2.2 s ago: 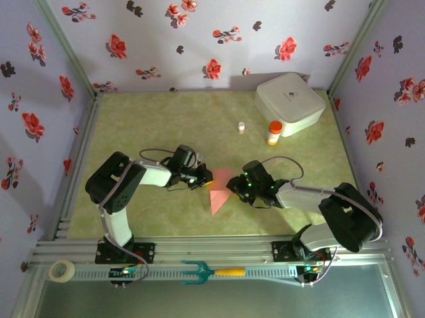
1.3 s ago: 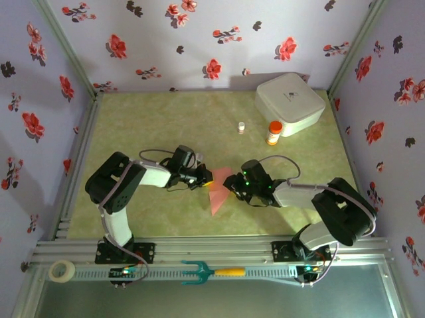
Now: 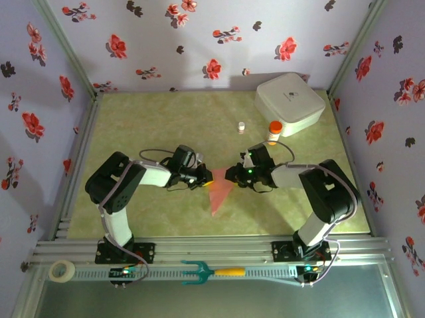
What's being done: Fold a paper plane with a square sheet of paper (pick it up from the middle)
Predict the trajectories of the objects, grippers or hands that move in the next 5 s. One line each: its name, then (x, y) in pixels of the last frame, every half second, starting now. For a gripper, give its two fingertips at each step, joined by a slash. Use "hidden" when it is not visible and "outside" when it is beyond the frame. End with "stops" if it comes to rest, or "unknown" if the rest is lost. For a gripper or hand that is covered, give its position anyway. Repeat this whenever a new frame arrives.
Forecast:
robot's left gripper: (214, 180)/(214, 180) (214, 180)/(214, 180) (214, 180)/(214, 180) (214, 180)/(214, 180) (213, 178)/(214, 177) (214, 174)/(214, 174) (213, 183)/(213, 183) (213, 183)/(214, 182) (215, 184)/(221, 186) (212, 197)/(222, 204) (212, 196)/(219, 202)

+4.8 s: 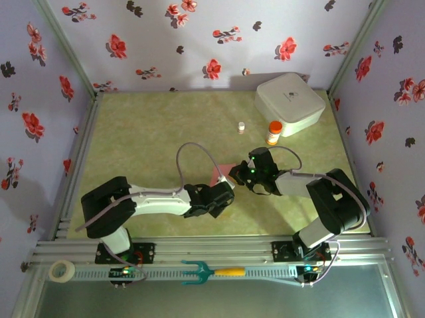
robot's left gripper: (213, 195)/(222, 203) (212, 197)/(218, 202) (212, 195)/(219, 200) (212, 197)/(216, 200) (213, 198)/(215, 199) (213, 197)/(216, 199) (214, 198)/(216, 199) (216, 198)/(216, 198) (214, 199)/(215, 199) (219, 197)/(219, 197) (222, 199)/(222, 199)
robot's right gripper: (229, 175)/(229, 175) (229, 175)/(229, 175) (228, 175)/(229, 175) (229, 175)/(229, 175) (229, 175)/(229, 176) (229, 176)/(229, 176) (229, 176)/(229, 176) (229, 175)/(232, 178) (243, 169)/(248, 174) stops

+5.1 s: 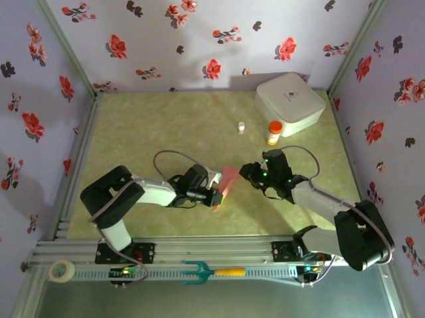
robot's right gripper: (240, 172)/(244, 176) (235, 178)/(236, 179) (226, 181)/(227, 182) stops

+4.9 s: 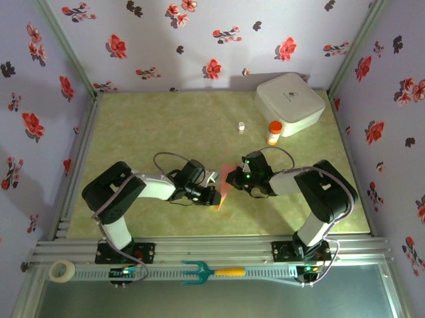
robot's left gripper: (221, 204)/(222, 204) (220, 206)/(221, 206) (218, 208)/(219, 208) (214, 208)/(215, 208) (230, 194)/(230, 194) (228, 191)/(228, 191) (225, 193)/(225, 193) stops
robot's right gripper: (227, 180)/(227, 181) (227, 180)/(227, 181) (227, 180)/(227, 181) (227, 180)/(227, 181) (227, 180)/(227, 181) (227, 180)/(227, 181) (228, 176)/(230, 177) (226, 176)/(227, 176) (226, 183)/(227, 183) (234, 172)/(235, 172) (242, 166)/(243, 166)

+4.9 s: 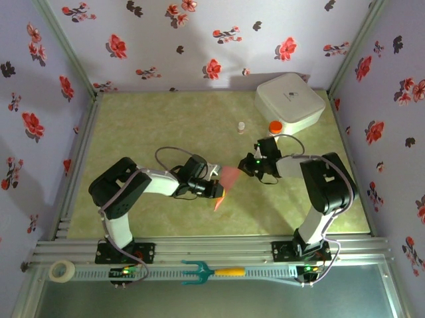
robot's left gripper: (224, 195)/(224, 195) (224, 195)/(225, 195) (224, 195)/(224, 195) (229, 186)/(229, 186) (230, 192)/(230, 192) (223, 198)/(224, 198) (226, 198)/(228, 198) (221, 203)/(223, 203) (213, 210)/(213, 210) (223, 192)/(223, 192) (227, 196)/(227, 196)
robot's right gripper: (240, 168)/(240, 168) (234, 162)/(235, 163) (230, 177)/(230, 177) stops

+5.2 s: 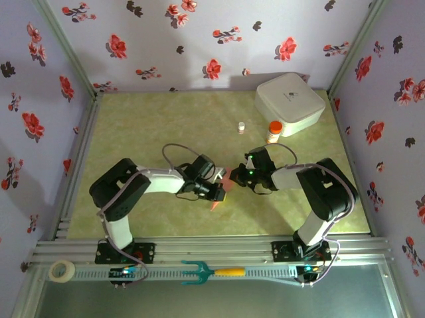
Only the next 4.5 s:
robot's left gripper: (225, 199)/(225, 199) (213, 212)/(214, 212) (222, 187)/(222, 187) (225, 192)/(225, 192) (225, 192)/(225, 192) (226, 193)/(226, 193) (222, 186)/(226, 186) (214, 189)/(219, 189) (214, 193)/(219, 193) (215, 193)/(219, 193)
robot's right gripper: (231, 178)/(231, 178) (231, 178)/(231, 178) (231, 178)/(231, 178) (231, 177)/(231, 177) (230, 177)/(231, 177) (247, 165)/(247, 165) (241, 180)/(245, 183) (232, 185)/(237, 189) (228, 185)/(232, 188) (228, 186)/(231, 189)

